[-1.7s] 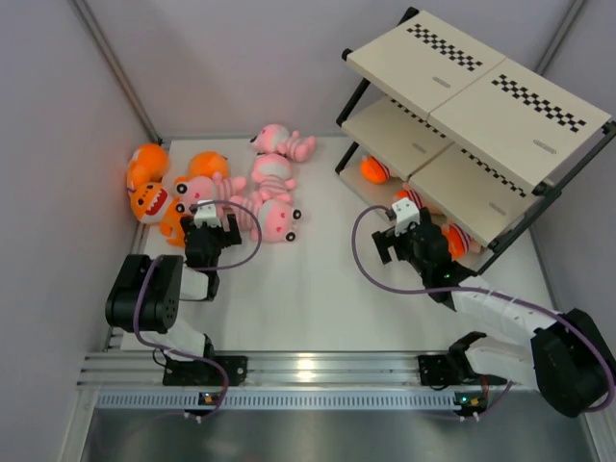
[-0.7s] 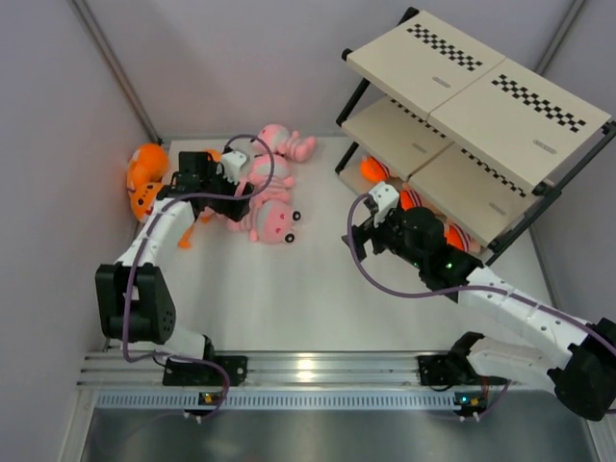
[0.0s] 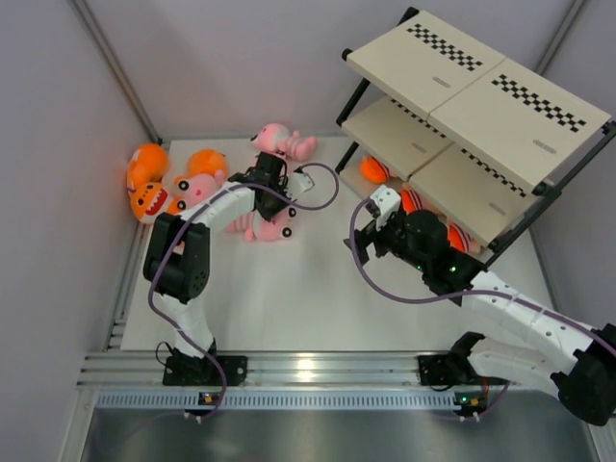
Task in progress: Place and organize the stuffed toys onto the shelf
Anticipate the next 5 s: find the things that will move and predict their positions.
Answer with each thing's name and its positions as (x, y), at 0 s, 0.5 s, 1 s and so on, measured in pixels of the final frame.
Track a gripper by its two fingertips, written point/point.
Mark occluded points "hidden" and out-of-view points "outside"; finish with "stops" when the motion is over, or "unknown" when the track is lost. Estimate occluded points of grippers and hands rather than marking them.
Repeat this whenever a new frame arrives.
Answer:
pink striped plush toy: (264, 219) (265, 193) (261, 175) (249, 169) (246, 161) (249, 157) (253, 153) (259, 148) (273, 154) (331, 59) (408, 32)
robot's left gripper: (271, 212)/(273, 215) (267, 179)/(267, 179) (269, 169)/(269, 169) (229, 149)/(229, 149) (236, 138)/(236, 138) (240, 138)/(240, 138) (241, 137)/(241, 137) (237, 136)/(241, 134) (199, 114)/(232, 113) (152, 127)/(196, 131) (189, 175)/(224, 181)
robot's right gripper: (345, 239)/(372, 215) (346, 240)/(371, 207) (293, 248)/(306, 202) (262, 251)/(266, 209) (262, 238)/(266, 199) (237, 212)/(238, 180) (249, 172)/(249, 171) (264, 174)/(264, 174) (275, 171)/(275, 170) (322, 64)/(323, 63) (414, 32)/(415, 31)

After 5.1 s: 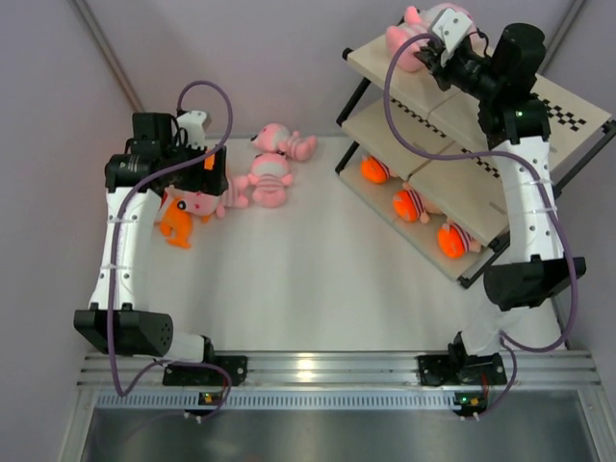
pink striped plush toy: (270, 180) (270, 180) (270, 180) (269, 181) (268, 182) (269, 175) (270, 167) (271, 148) (370, 53) (505, 54) (489, 63)
robot's left gripper: (193, 179)/(227, 186) (225, 178)/(248, 190) (247, 156)/(267, 168) (250, 168)/(271, 181) (264, 177)/(264, 177) (269, 159)/(269, 159) (263, 178)/(264, 178) (240, 155)/(260, 165) (189, 131)/(232, 152) (231, 139)/(264, 162) (237, 147)/(269, 170)
robot's right gripper: (416, 53)/(416, 52) (416, 63)/(416, 62) (414, 79)/(432, 52) (416, 70)/(444, 36) (418, 74)/(448, 45) (304, 193)/(319, 149) (266, 212)/(277, 175) (263, 174)/(264, 172) (367, 61)/(369, 60) (500, 63)/(502, 62) (478, 72)/(479, 71)

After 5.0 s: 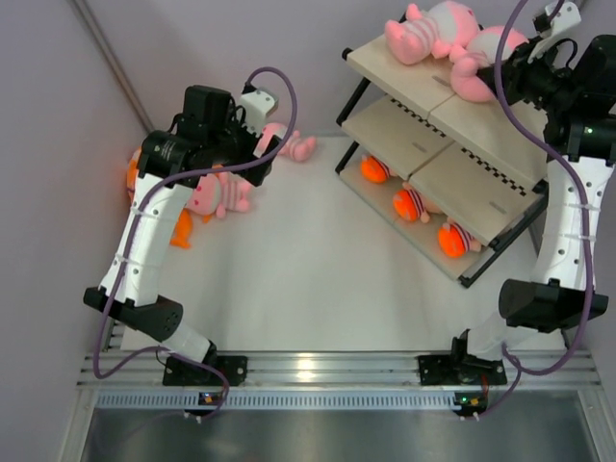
pink striped plush toy: (283, 142) (283, 142) (283, 142) (283, 142) (283, 142) (281, 135) (277, 140) (278, 151) (285, 184) (291, 200) (296, 204)
robot's left gripper: (237, 147)/(269, 170) (239, 150)/(270, 172) (264, 156)/(289, 173) (262, 135)/(278, 140) (274, 144)/(293, 150) (280, 152)/(280, 152) (274, 152)/(274, 152) (269, 155)/(269, 155) (267, 190)/(267, 190) (275, 212)/(275, 212) (282, 206)/(282, 206)
robot's right gripper: (480, 71)/(481, 71) (466, 74)/(477, 67) (462, 94)/(501, 69) (465, 114)/(510, 81) (464, 119)/(509, 86) (464, 119)/(510, 86) (464, 121)/(510, 88) (446, 149)/(480, 109) (379, 197)/(391, 164) (310, 221)/(319, 193) (305, 225)/(306, 218)

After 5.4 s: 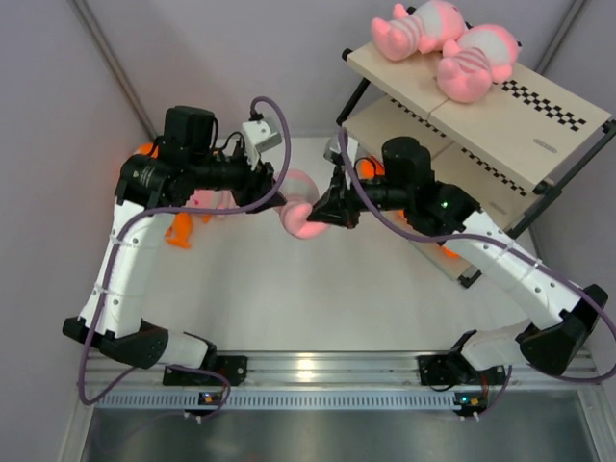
pink striped plush toy: (299, 203) (334, 117) (451, 62) (575, 56) (565, 74) (531, 93) (528, 97) stops
pink striped plush toy: (213, 194) (213, 194) (213, 194) (213, 194) (213, 194) (213, 194) (213, 194) (213, 194) (213, 193) (218, 190) (243, 195)
robot's left gripper: (277, 185)/(285, 201) (189, 142)/(230, 170) (199, 159)/(237, 185) (230, 179)/(260, 201) (234, 182)/(263, 205) (236, 185)/(265, 209) (236, 179)/(265, 199) (189, 191)/(220, 203) (184, 196)/(211, 206) (199, 191)/(210, 195) (223, 194)/(223, 194)
robot's right gripper: (307, 216)/(307, 215) (323, 130)/(324, 129) (453, 74)/(455, 73) (552, 111)/(554, 111) (520, 111)/(521, 110) (515, 116)/(518, 114) (493, 131)/(540, 108) (502, 125)/(559, 102) (495, 147)/(554, 121) (484, 154)/(537, 127) (473, 168)/(523, 137)

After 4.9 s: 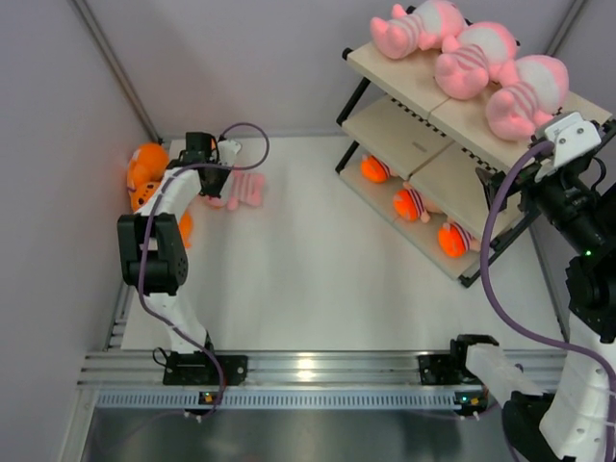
pink striped plush toy: (229, 188) (303, 229) (315, 260) (316, 260) (315, 245) (340, 162) (425, 34) (569, 60) (571, 115) (572, 127) (562, 127)
robot's left gripper: (217, 192)/(217, 192) (281, 224)/(281, 224) (293, 252)/(293, 252) (296, 251)/(296, 251) (293, 246)/(293, 248) (234, 162)/(266, 190) (185, 155)/(226, 179) (209, 169)/(243, 196) (218, 174)/(251, 202) stops
robot's right gripper: (477, 166)/(529, 136) (420, 197)/(445, 155) (342, 269)/(343, 231) (344, 279)/(342, 242) (329, 259)/(329, 258) (321, 183)/(322, 182) (413, 47)/(414, 47) (593, 79)/(595, 79) (553, 143)/(554, 142) (563, 151)/(564, 150) (542, 144)/(543, 144)

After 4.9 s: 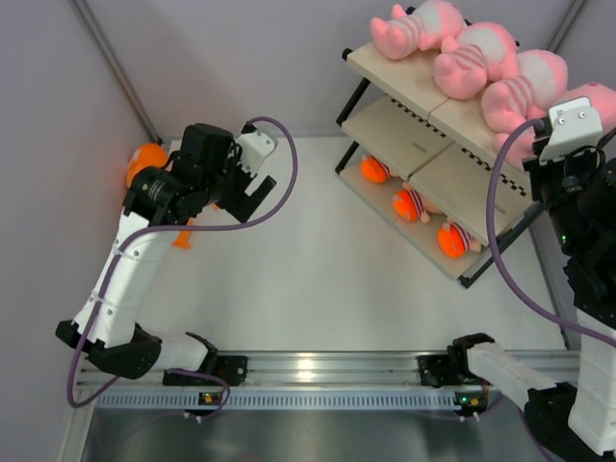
orange shark plush toy: (205, 170) (205, 170) (205, 170) (205, 170) (205, 170) (207, 170) (222, 175) (249, 159) (256, 159) (255, 165) (254, 164)
robot's left gripper: (222, 175)/(253, 203) (223, 176)/(254, 204) (224, 177)/(255, 205) (227, 187)/(256, 214) (203, 186)/(231, 203) (189, 173)/(216, 182) (219, 185)/(219, 185) (248, 170)/(249, 171) (259, 177)/(259, 178) (257, 182)/(257, 183) (258, 183)/(258, 184)
robot's right gripper: (542, 145)/(544, 145) (540, 146)/(564, 140) (516, 152)/(574, 138) (517, 139)/(588, 118) (463, 148)/(513, 109) (454, 158)/(500, 118) (451, 158)/(496, 118) (352, 161)/(377, 119) (252, 241)/(270, 202) (239, 247)/(265, 206) (242, 222)/(267, 195)

